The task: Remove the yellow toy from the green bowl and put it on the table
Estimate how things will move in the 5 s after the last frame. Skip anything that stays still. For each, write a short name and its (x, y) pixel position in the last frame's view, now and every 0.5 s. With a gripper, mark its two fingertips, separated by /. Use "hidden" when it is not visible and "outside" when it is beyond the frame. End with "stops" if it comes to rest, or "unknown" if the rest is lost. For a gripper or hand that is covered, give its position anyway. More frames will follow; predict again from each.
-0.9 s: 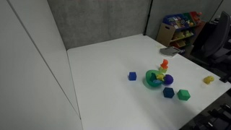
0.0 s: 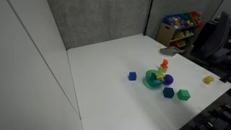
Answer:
gripper: outside/(228, 49) outside/(223, 49) (214, 44)/(205, 50) (194, 46)/(185, 51) (180, 54)/(170, 58) (176, 60)/(166, 64) (176, 62)/(166, 65) (172, 68)/(163, 71) (169, 74)/(160, 77) (165, 74)/(156, 78) (161, 75)/(156, 77)

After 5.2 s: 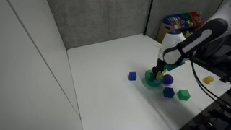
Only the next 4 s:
yellow spiky toy: (160, 76) (160, 69) (174, 66) (183, 68) (184, 75) (188, 83) stops
gripper: (160, 74)/(155, 76) (160, 67)/(157, 68) (172, 63)/(171, 64) (182, 65)/(181, 66) (182, 72)/(180, 72) (183, 69)/(175, 70) (180, 65)/(171, 67) (182, 58)/(173, 61) (192, 46)/(183, 49)

